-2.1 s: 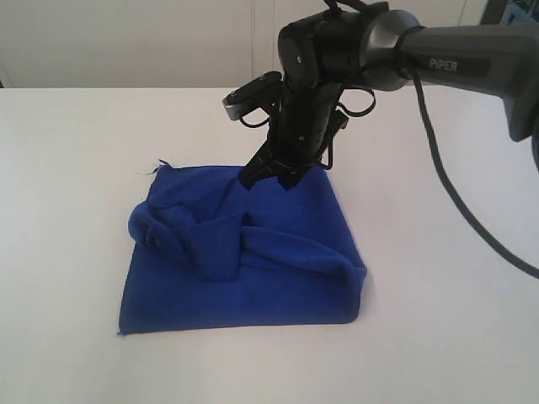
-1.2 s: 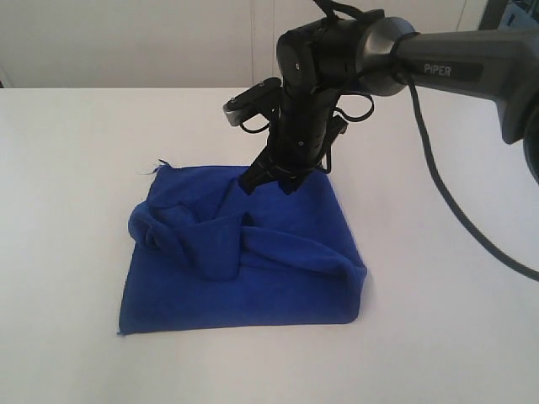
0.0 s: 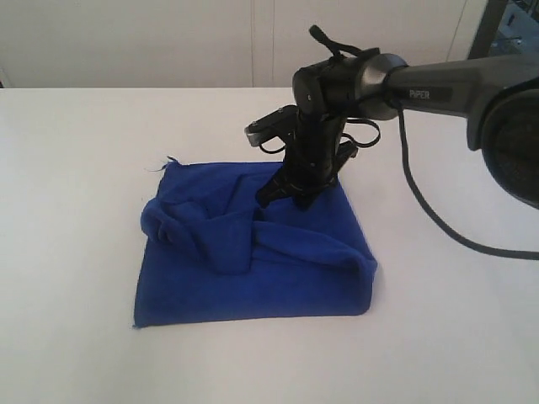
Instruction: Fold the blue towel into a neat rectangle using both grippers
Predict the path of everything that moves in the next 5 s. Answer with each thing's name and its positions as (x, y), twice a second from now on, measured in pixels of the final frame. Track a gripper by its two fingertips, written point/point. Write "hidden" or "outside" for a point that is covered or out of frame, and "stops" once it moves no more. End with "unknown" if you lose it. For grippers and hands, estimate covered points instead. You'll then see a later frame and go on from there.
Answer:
blue towel: (255, 245) (280, 233) (280, 233) (280, 233) (263, 239) (255, 243) (254, 244) (254, 244) (277, 238) (311, 245) (336, 255)
robot's right gripper: (300, 205)/(300, 205) (320, 197)/(320, 197) (310, 180)/(310, 180) (222, 236)/(223, 236) (191, 299)/(192, 299) (119, 251)/(119, 251) (227, 170)/(228, 170) (326, 169)/(326, 168) (358, 191)/(358, 191) (411, 224)/(411, 224) (461, 282)/(462, 281)

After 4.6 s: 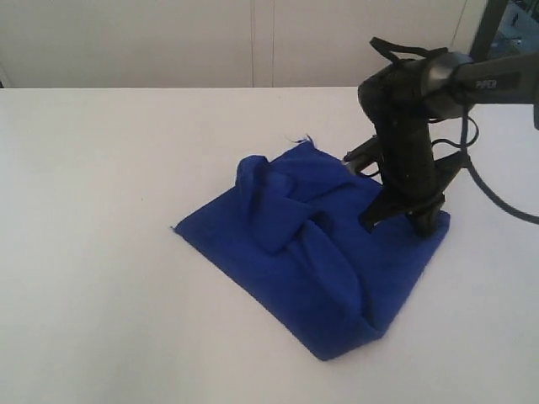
blue towel: (318, 247) (341, 257) (349, 262) (349, 262) (343, 258) (331, 250) (317, 242) (312, 238) stops
robot's right gripper: (420, 233)/(420, 233) (457, 277)/(458, 276) (279, 203)/(279, 203) (249, 213)/(249, 213) (238, 220)/(238, 220) (229, 202)/(229, 202) (225, 189)/(225, 189) (224, 185)/(224, 184) (228, 186)/(228, 186) (255, 180)/(255, 180) (279, 249)/(279, 249)

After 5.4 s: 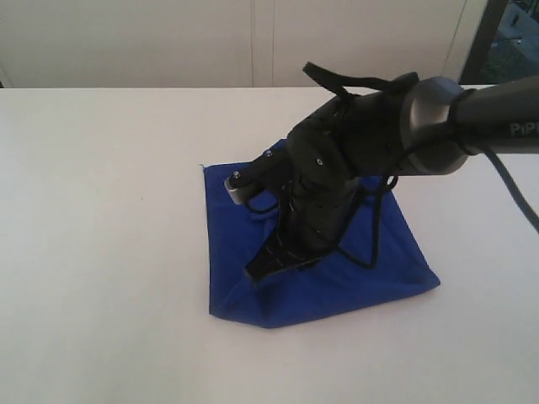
blue towel: (312, 238) (304, 240) (297, 242) (291, 244) stops
robot's right gripper: (297, 260)/(298, 260) (305, 296)/(305, 296) (272, 303)/(272, 303) (258, 302)/(258, 302) (269, 274)/(269, 274) (342, 267)/(342, 267) (380, 279)/(380, 279) (385, 311)/(385, 311) (393, 318)/(393, 318) (399, 283)/(399, 283) (400, 289)/(400, 289)

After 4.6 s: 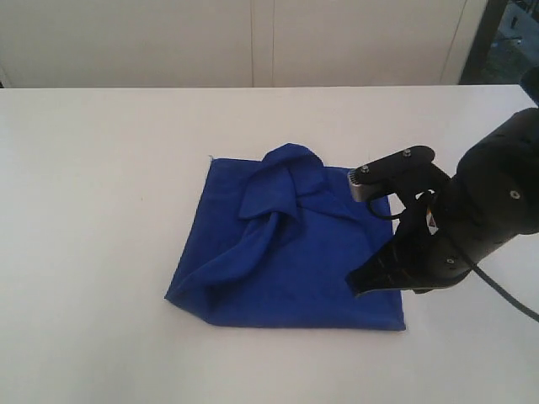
robot's left gripper: outside outside outside outside (78, 224)/(81, 224) (159, 186)/(162, 186) (173, 203)/(176, 202) stops
robot's right gripper: (400, 278)/(400, 278) (397, 295)/(397, 295) (381, 291)/(381, 291) (376, 235)/(376, 235) (369, 179)/(369, 179) (341, 175)/(341, 175) (322, 177)/(337, 181) (312, 175)/(327, 179) (312, 179)/(327, 182) (313, 174)/(328, 179) (312, 185)/(327, 190)

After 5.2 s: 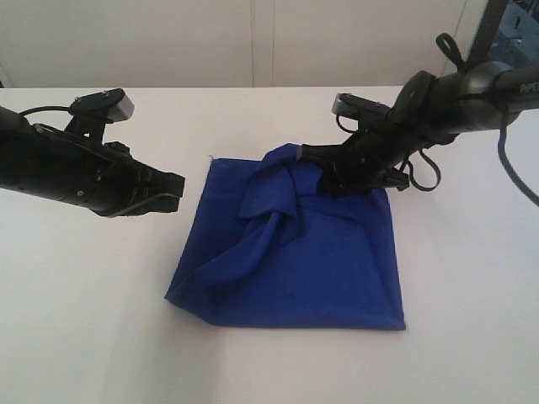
robot's left gripper: (174, 203)/(176, 203) (174, 203)/(176, 203) (174, 203)/(176, 202) (189, 207)/(191, 207) (194, 206)/(197, 206) (238, 208)/(240, 207) (233, 203)/(236, 202) (233, 203)/(240, 201) (243, 200)/(265, 194) (245, 208)/(267, 201) (243, 212)/(265, 206)
robot's right gripper: (317, 188)/(332, 193) (318, 190)/(330, 194) (326, 170)/(326, 170) (335, 160)/(335, 160) (344, 169)/(344, 169) (359, 173)/(360, 173) (389, 205)/(389, 204) (403, 216)/(403, 216) stops

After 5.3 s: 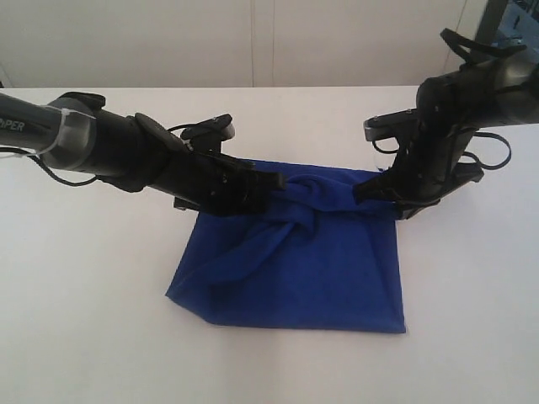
blue towel: (293, 249) (296, 244) (299, 239) (296, 242) (287, 256) (281, 277) (277, 300) (266, 299) (264, 300) (268, 303) (273, 306)
robot's left gripper: (257, 209)/(269, 206) (276, 178)/(279, 178) (254, 140)/(258, 140) (195, 155)/(199, 156) (132, 231)/(136, 233) (77, 280)/(79, 283) (61, 289)/(64, 293) (24, 180)/(27, 183) (14, 366)/(16, 372) (57, 299)/(59, 304) (27, 343)/(28, 349)
robot's right gripper: (401, 213)/(402, 213) (406, 164)/(407, 164) (429, 127)/(429, 127) (445, 155)/(445, 155) (450, 189)/(451, 189) (476, 223)/(476, 223) (482, 241)/(483, 240) (460, 221)/(460, 221) (495, 263)/(496, 263) (496, 230)/(496, 230) (460, 271)/(460, 270)

